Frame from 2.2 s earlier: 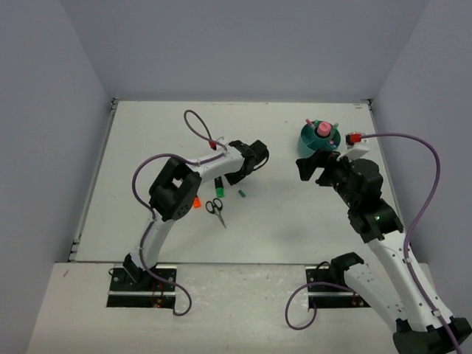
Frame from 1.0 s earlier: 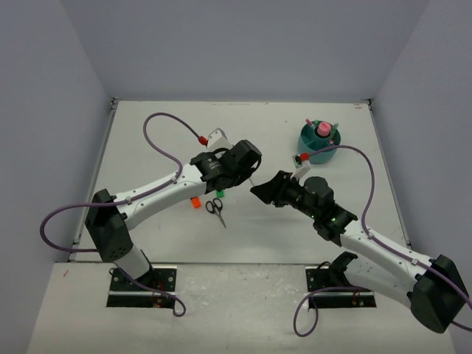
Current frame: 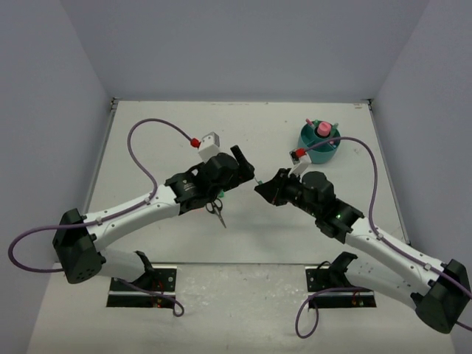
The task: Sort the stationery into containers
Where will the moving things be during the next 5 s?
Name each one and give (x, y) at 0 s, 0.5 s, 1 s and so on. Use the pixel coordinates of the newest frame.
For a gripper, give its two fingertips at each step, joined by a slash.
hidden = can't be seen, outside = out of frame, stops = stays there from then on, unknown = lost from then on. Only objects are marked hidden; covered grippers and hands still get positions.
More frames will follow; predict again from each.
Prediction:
white pen with green cap: (253, 176) (257, 188) (260, 195) (262, 200) (268, 189) (301, 150) (312, 114) (321, 110) (318, 119) (316, 124) (313, 124)
robot's left gripper: (228, 178)/(252, 168) (243, 164)/(249, 167) (261, 192)/(261, 192) (261, 197)/(261, 197) (254, 184)/(260, 193) (185, 152)/(212, 146) (170, 175)/(195, 175) (169, 190)/(195, 191) (165, 189)/(191, 191) (165, 189)/(191, 190) (152, 190)/(179, 187)
robot's right gripper: (256, 187)/(258, 187) (265, 202)/(267, 200) (268, 207)/(270, 205) (272, 198)/(273, 196) (270, 191)/(271, 189) (299, 155)/(302, 155) (315, 102)/(317, 103) (323, 101)/(326, 101) (325, 112)/(330, 112) (316, 112)/(333, 114) (267, 134)/(285, 130)

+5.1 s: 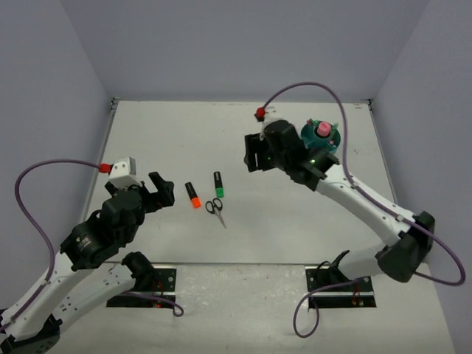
orange-capped black highlighter: (192, 195) (192, 195) (192, 195) (192, 196) (191, 198) (193, 199) (207, 195) (208, 194) (214, 191) (280, 148) (309, 139)
robot's left gripper: (144, 188)/(172, 183) (144, 190)/(173, 184) (169, 189)/(193, 180) (180, 190)/(195, 183) (188, 190)/(192, 187) (187, 189)/(191, 186) (201, 189)/(204, 185) (203, 189)/(206, 186) (198, 192)/(208, 180) (167, 176)/(193, 168) (161, 191)/(189, 191)
robot's right gripper: (246, 159)/(263, 154) (223, 187)/(241, 183) (239, 185)/(266, 183) (250, 196)/(276, 194) (244, 198)/(268, 196) (221, 211)/(238, 205) (209, 206)/(216, 203) (202, 207)/(210, 203) (213, 203)/(215, 203) (281, 155)/(285, 155) (306, 148)/(309, 148)

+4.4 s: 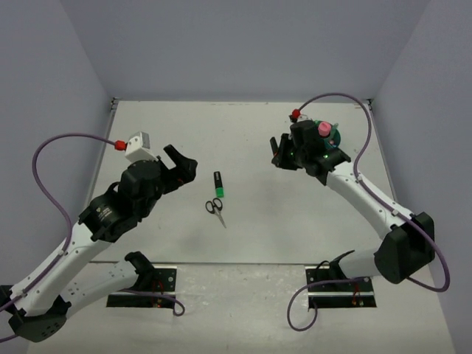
orange-capped black highlighter: (275, 149) (309, 139) (307, 142) hidden hidden (305, 141) stops
green-capped black highlighter: (218, 184) (218, 184) (218, 184) (218, 184) (218, 184) (218, 184) (220, 184) (241, 189) (245, 189) (247, 189) (264, 175)
robot's left gripper: (171, 173)/(195, 162) (160, 191)/(188, 190) (159, 188)/(186, 188) (170, 193)/(197, 189) (195, 182)/(219, 177) (208, 183)/(223, 180) (217, 181)/(222, 180) (237, 179)/(242, 176) (244, 188)/(249, 185) (241, 185)/(246, 182) (209, 177)/(230, 161)
robot's right gripper: (274, 163)/(277, 163) (306, 146)/(309, 147) (304, 149)/(312, 149) (299, 148)/(315, 149) (278, 186)/(302, 182) (280, 183)/(306, 181) (261, 192)/(279, 187) (244, 210)/(254, 207) (246, 197)/(251, 196) (246, 195)/(248, 195) (269, 175)/(271, 175)

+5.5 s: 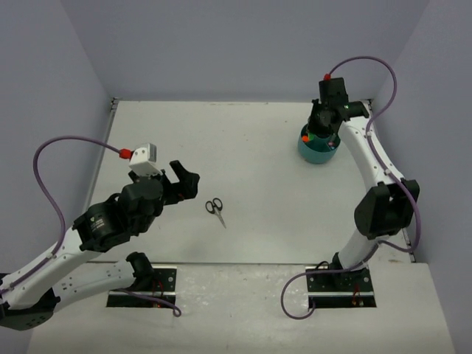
green-capped black highlighter: (312, 131) (313, 129) (312, 139) (311, 140) hidden hidden hidden hidden hidden hidden hidden
black-handled scissors: (217, 212) (217, 212) (217, 212) (217, 212) (217, 212) (217, 212) (217, 212) (217, 212) (219, 209) (241, 198) (265, 187)
robot's left gripper: (170, 180)/(197, 175) (146, 195)/(171, 190) (147, 195)/(173, 190) (147, 195)/(173, 190) (151, 195)/(178, 190) (188, 205)/(210, 198) (204, 199)/(211, 197) (201, 206)/(206, 205) (206, 204)/(206, 204) (228, 196)/(228, 196) (244, 193)/(244, 193)
robot's right gripper: (310, 131)/(313, 132) (313, 128)/(315, 128) (311, 138)/(314, 139) (304, 141)/(318, 141) (287, 138)/(308, 137) (273, 165)/(299, 160) (272, 162)/(298, 157) (272, 162)/(298, 157) (269, 163)/(295, 158) (255, 182)/(273, 178) (247, 200)/(248, 200)

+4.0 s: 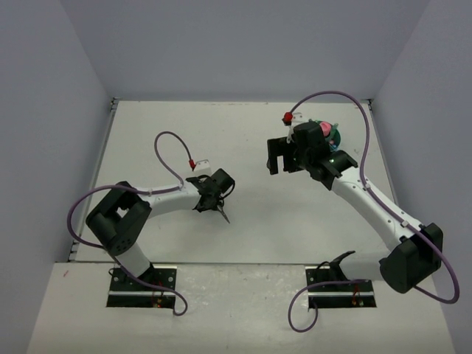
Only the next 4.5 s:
black-handled scissors: (219, 209) (243, 198) (266, 187) (287, 177) hidden hidden hidden hidden hidden (330, 140)
robot's left gripper: (207, 203)/(207, 203) (235, 194)/(235, 194) (244, 193)/(244, 193) (209, 178)/(237, 182) (177, 195)/(205, 200) (175, 195)/(203, 200) (176, 196)/(204, 201) (174, 195)/(202, 199) (151, 197)/(181, 193) (140, 171)/(168, 162)
robot's right gripper: (268, 165)/(293, 159) (253, 190)/(269, 187) (247, 200)/(248, 200) (305, 161)/(306, 161) (349, 127)/(349, 128) (345, 142)/(345, 142) (336, 138)/(337, 140) (331, 131)/(339, 149) (324, 135)/(351, 146) (324, 170)/(353, 172)

